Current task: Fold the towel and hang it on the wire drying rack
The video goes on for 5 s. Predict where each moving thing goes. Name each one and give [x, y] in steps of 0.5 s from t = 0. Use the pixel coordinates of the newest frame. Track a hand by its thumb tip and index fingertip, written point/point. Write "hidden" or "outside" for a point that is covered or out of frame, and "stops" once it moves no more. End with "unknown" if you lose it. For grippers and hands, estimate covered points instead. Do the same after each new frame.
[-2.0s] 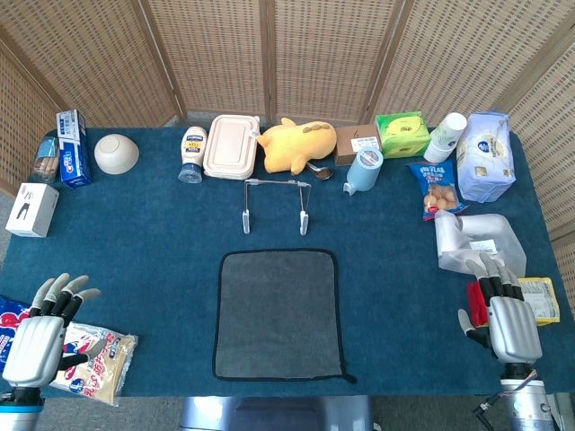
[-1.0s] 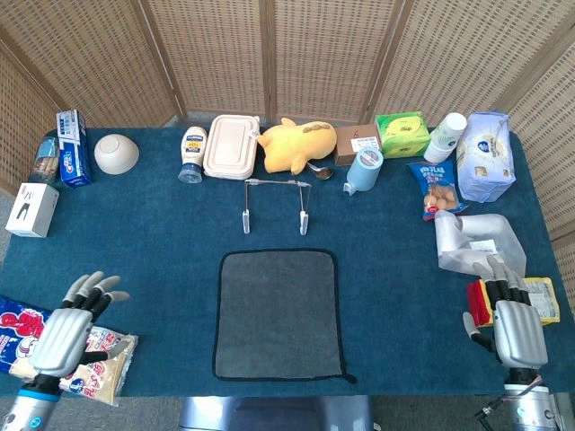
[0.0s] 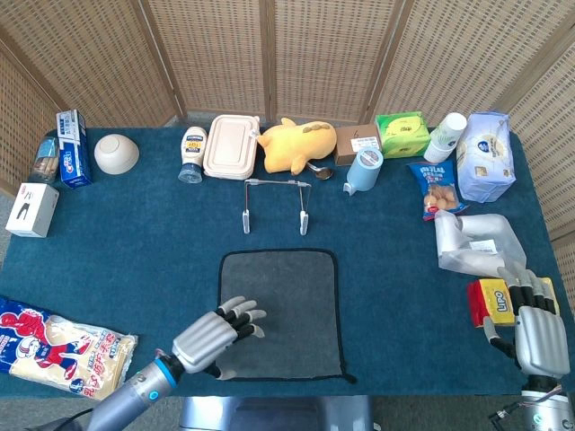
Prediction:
left robot hand: [234, 374]/[263, 336] [259, 386]/[289, 349] [269, 387]/[298, 349] [276, 384]/[303, 347] [279, 382]/[306, 345] [280, 385]/[307, 349] [278, 380]/[305, 345] [281, 378]/[307, 343] [279, 382]/[307, 348] stops
right robot hand: [487, 319]/[500, 268] [496, 321]/[510, 271] [501, 323]/[517, 273] [508, 325]/[524, 275] [510, 326]/[526, 275] [510, 326]/[527, 276] [510, 327]/[528, 276] stops

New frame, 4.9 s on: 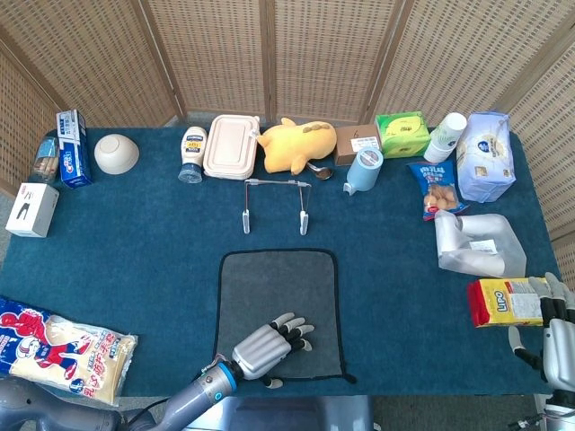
grey and blue towel: [279, 315] [279, 315] [279, 314] [279, 313] [279, 311] [279, 309] [279, 304] [279, 297] [279, 290] [279, 286] [279, 286]
left robot hand: [281, 383]/[310, 350] [283, 377]/[311, 343] [282, 370]/[308, 338] [284, 365]/[299, 343] [283, 357]/[290, 347] [282, 347]/[285, 342] [280, 329]/[282, 325] [277, 305]/[279, 300] [279, 287]/[281, 282] [284, 279]/[286, 273] [284, 275]/[285, 269]

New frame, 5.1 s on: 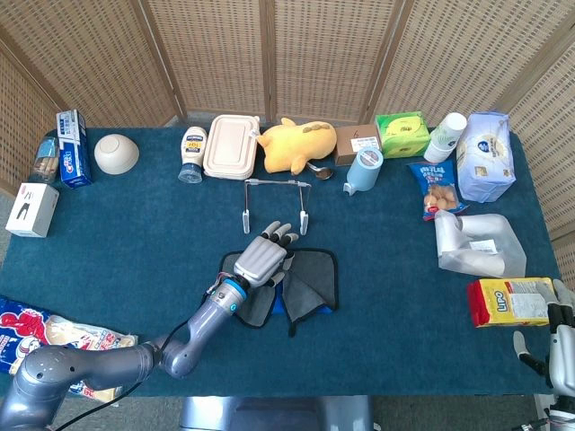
left robot hand: [283, 274]/[285, 268] [281, 276]/[299, 246] [276, 277]/[296, 242] [274, 278]/[296, 235] [276, 287]/[298, 245] [261, 306]/[285, 272] [242, 323]/[269, 291] [236, 326]/[264, 296] [237, 324]/[265, 296] [242, 323]/[269, 297] [247, 323]/[273, 300]
right robot hand: [517, 332]/[537, 285] [517, 333]/[537, 285] [517, 333]/[537, 285] [515, 333]/[535, 284] [511, 331]/[528, 283] [499, 328]/[516, 279] [494, 327]/[510, 277] [498, 329]/[514, 280] [503, 332]/[520, 282] [506, 333]/[522, 284] [509, 334]/[528, 286]

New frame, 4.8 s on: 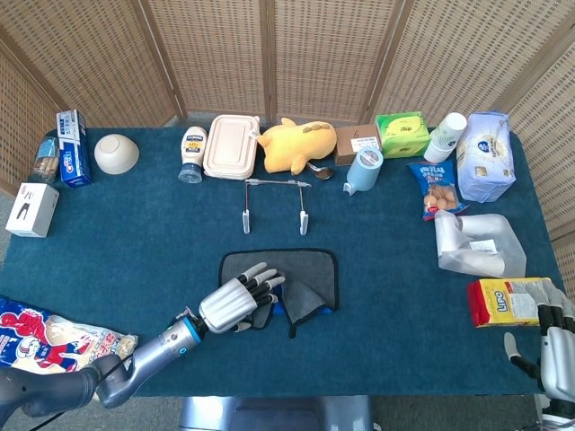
left robot hand: [250, 324]/[276, 301] [243, 321]/[270, 298] [253, 321]/[276, 304] [252, 318]/[264, 308] [249, 312]/[253, 307] [242, 292]/[245, 287] [234, 282]/[236, 277] [227, 274]/[227, 268] [227, 277]/[236, 259] [228, 279]/[245, 248] [233, 286]/[252, 254]
right robot hand: [509, 334]/[526, 286] [510, 335]/[529, 286] [514, 337]/[535, 287] [515, 337]/[536, 288] [515, 337]/[535, 288] [510, 335]/[530, 286] [512, 336]/[531, 286] [512, 337]/[532, 287] [517, 339]/[537, 291] stops

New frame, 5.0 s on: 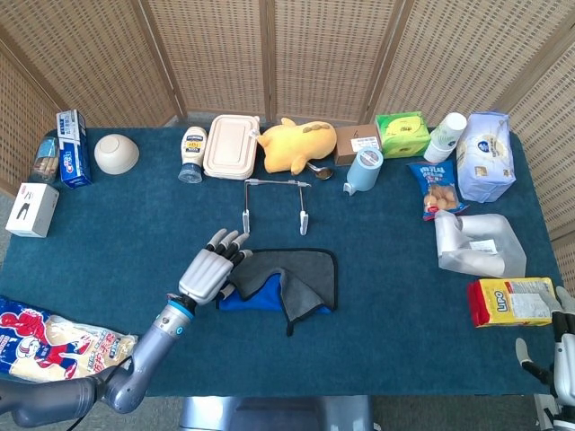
left robot hand: [233, 286]/[252, 254] [223, 284]/[240, 250] [234, 293]/[253, 260] [225, 294]/[243, 262] [234, 299]/[254, 271] [243, 302]/[264, 280] [239, 299]/[259, 278] [239, 298]/[251, 284] [240, 289]/[240, 284] [237, 276]/[233, 273] [232, 266]/[229, 262]

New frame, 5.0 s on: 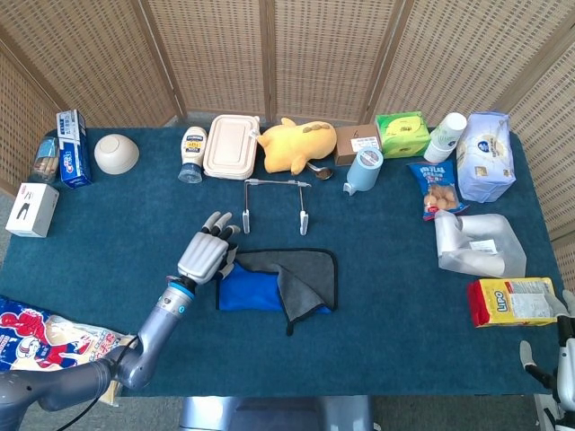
left robot hand: [232, 266]/[229, 262] [225, 264]/[226, 254] [217, 262]/[225, 242] [214, 269]/[224, 243] [153, 295]/[162, 261] [101, 321]/[102, 284] [100, 316]/[101, 278] [99, 312]/[101, 274] [101, 312]/[103, 273] stops
right robot hand: [524, 342]/[546, 295] [526, 343]/[548, 295] [526, 343]/[548, 295] [515, 335]/[535, 285] [465, 312]/[469, 261] [405, 311]/[394, 256] [359, 322]/[337, 274] [319, 330]/[286, 289] [309, 323]/[274, 288] [309, 319]/[272, 287] [310, 318]/[272, 287]

